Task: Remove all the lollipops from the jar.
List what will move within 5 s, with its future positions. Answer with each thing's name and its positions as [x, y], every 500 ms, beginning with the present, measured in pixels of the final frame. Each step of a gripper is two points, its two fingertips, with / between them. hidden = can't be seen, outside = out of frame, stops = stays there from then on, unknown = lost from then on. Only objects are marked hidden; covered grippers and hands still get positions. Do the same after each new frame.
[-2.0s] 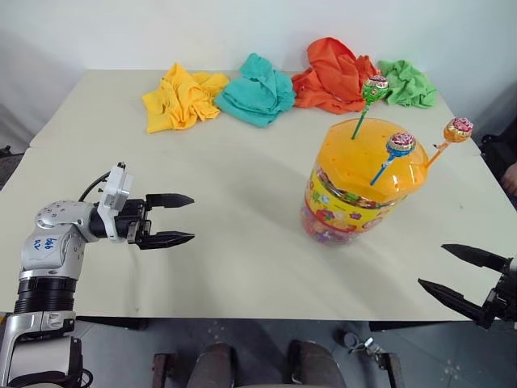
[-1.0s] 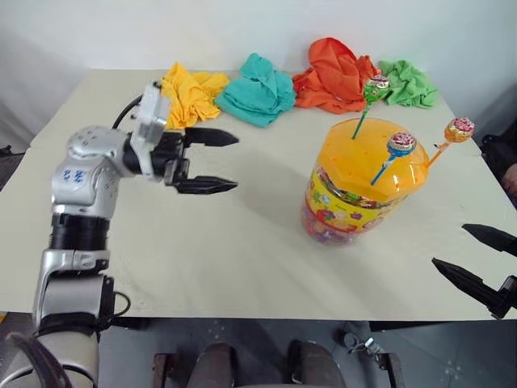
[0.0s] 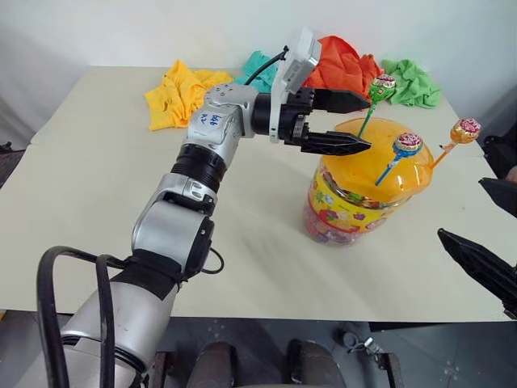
green lollipop: [376, 99] [385, 99] [402, 65] [346, 23] [237, 181] [221, 193] [234, 187] [248, 180] stops
blue lollipop: [402, 151] [410, 153] [413, 153] [409, 151] [409, 151] [409, 151] [409, 151] [409, 151] [409, 151] [409, 151] [373, 160]
orange lollipop: [460, 137] [468, 139] [472, 139] [467, 137] stops
left gripper: [371, 104]/[372, 145] [374, 119]/[376, 139] [399, 84]/[402, 91] [346, 35]/[350, 40] [234, 185]/[236, 190] [215, 196]/[228, 213] [260, 156]/[265, 191] [317, 108]/[310, 161] [370, 138]/[357, 182] [409, 160]/[401, 189] [385, 176]/[383, 188]
right gripper: [478, 181]/[438, 230] [512, 206]/[469, 244] [515, 206]/[481, 241] [509, 224]/[468, 252] [451, 244]/[420, 275] [445, 236]/[416, 267] [463, 225]/[431, 257] [486, 213]/[450, 245] [503, 210]/[466, 244] [513, 214]/[477, 248] [508, 213]/[474, 248]

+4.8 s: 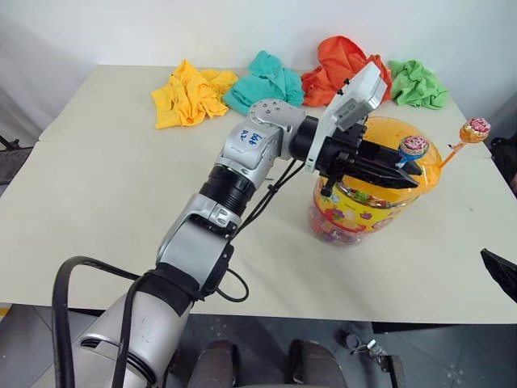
blue lollipop: [408, 154] [321, 169] [233, 183] [177, 201] [178, 204] [179, 207] [179, 209] [179, 209] [179, 209] [175, 211] [175, 211]
orange lollipop: [469, 137] [466, 135] [462, 134] [459, 132] [457, 132] [455, 131] [456, 131] [460, 131] [493, 109] [507, 186] [494, 211]
left gripper: [422, 172]/[418, 185] [331, 181]/[329, 191] [240, 190]/[239, 198] [187, 200]/[185, 209] [215, 176]/[211, 199] [244, 152]/[236, 188] [260, 141]/[250, 185] [258, 145]/[247, 191] [259, 145]/[248, 191] [263, 152]/[251, 197] [245, 160]/[238, 200]
right gripper: [515, 216]/[481, 251] [495, 210]/[462, 245] [472, 204]/[442, 239] [457, 197]/[428, 231] [470, 177]/[438, 208] [483, 157]/[448, 185] [474, 140]/[443, 162] [436, 130]/[425, 141] [482, 86]/[478, 91] [494, 183]/[491, 185] [478, 205]/[471, 217]

